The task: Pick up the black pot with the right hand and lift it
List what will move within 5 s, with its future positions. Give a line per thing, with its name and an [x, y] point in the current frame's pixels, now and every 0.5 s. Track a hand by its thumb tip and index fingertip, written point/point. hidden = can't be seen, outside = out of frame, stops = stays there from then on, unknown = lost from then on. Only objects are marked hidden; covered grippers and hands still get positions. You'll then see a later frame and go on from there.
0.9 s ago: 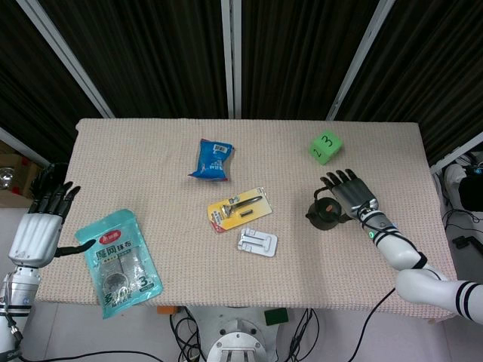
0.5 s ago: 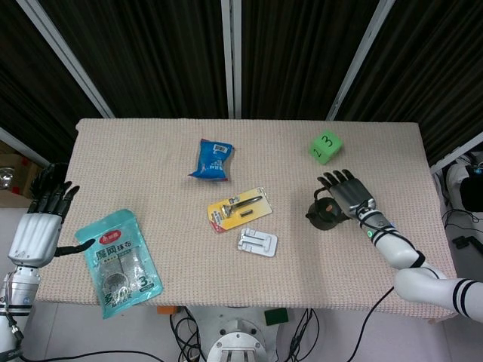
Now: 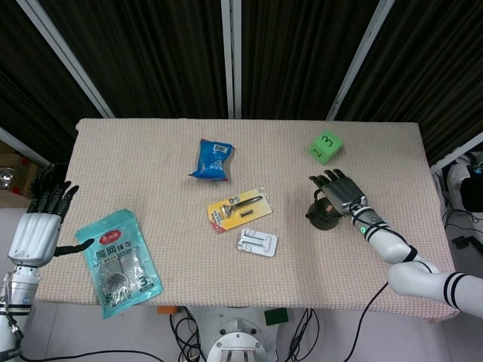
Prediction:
black teapot: [325, 212] [325, 212] [325, 212] [325, 215] [326, 219] [328, 221] [324, 222] [326, 217] [327, 212] [329, 211] [330, 207]
right robot hand: [328, 210]/[310, 178] [327, 209]/[315, 193] [327, 209]/[318, 198] [327, 212]/[318, 201] [329, 216]/[321, 206] [331, 218]/[323, 210] [331, 219]/[325, 211] [328, 214]/[324, 206] [324, 208]/[324, 201] [320, 204]/[325, 199] [317, 200]/[325, 196]

